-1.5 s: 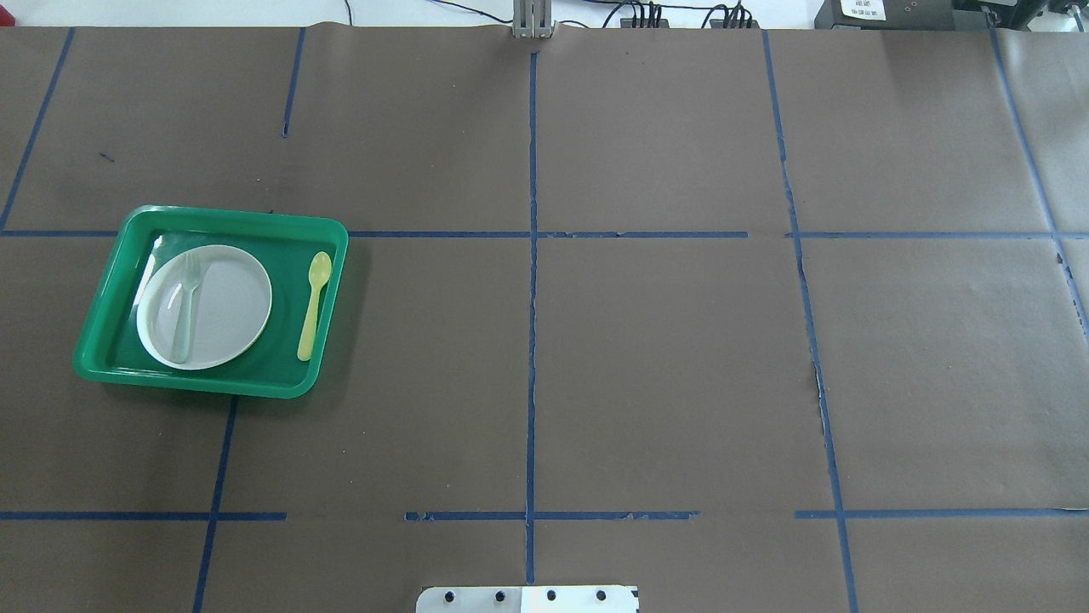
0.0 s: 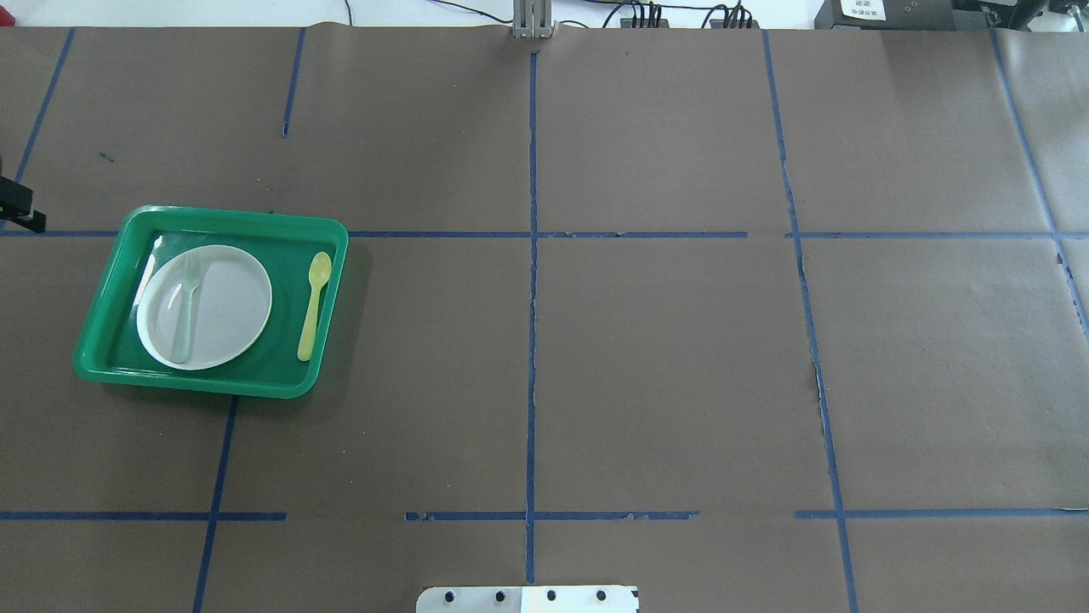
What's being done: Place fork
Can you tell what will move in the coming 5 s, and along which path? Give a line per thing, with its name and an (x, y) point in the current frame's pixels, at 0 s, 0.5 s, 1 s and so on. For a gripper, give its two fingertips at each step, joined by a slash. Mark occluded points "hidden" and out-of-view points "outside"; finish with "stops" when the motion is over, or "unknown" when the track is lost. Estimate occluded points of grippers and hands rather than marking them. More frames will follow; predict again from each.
pale green plastic fork: (187, 308) (187, 308) (187, 308) (187, 308) (187, 308) (186, 308) (185, 308) (194, 308) (194, 307) (159, 304) (146, 301)
robot's left gripper: outside/(35, 224) (42, 242)/(117, 234) (113, 259)/(182, 257) (143, 282)/(207, 279) (157, 300)/(220, 298) (166, 309)/(221, 308) (175, 310)/(213, 310) (184, 311)/(206, 311) (190, 310)/(201, 310) (160, 315)/(172, 315) (117, 294)/(129, 296)

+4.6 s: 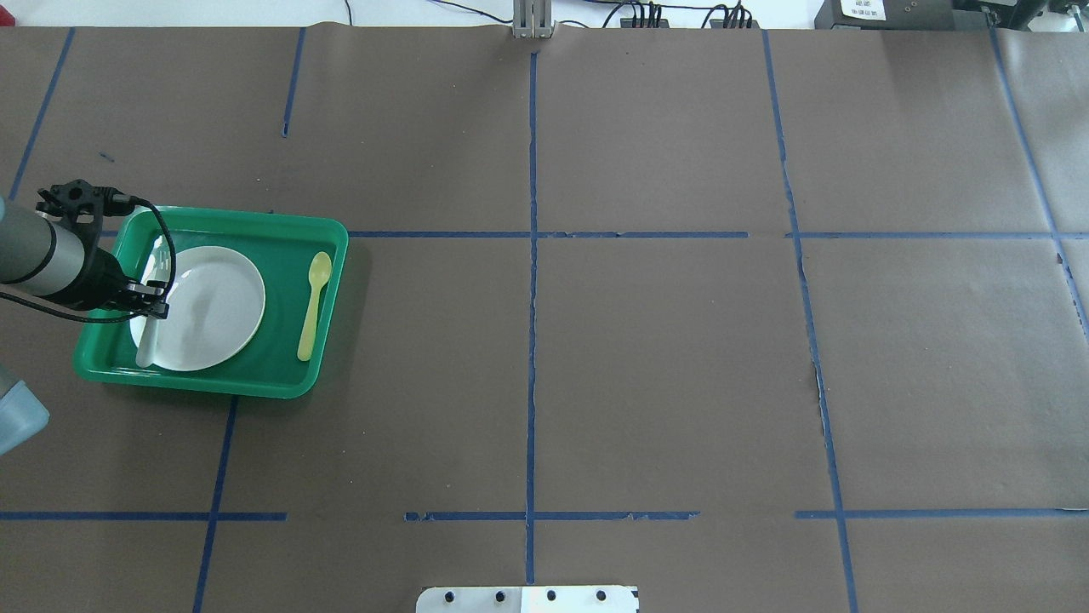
robot's left gripper: (153, 312)/(165, 312) (113, 292)/(125, 294) (108, 289)/(121, 290) (82, 273)/(137, 282) outside/(45, 222) outside outside outside outside stops

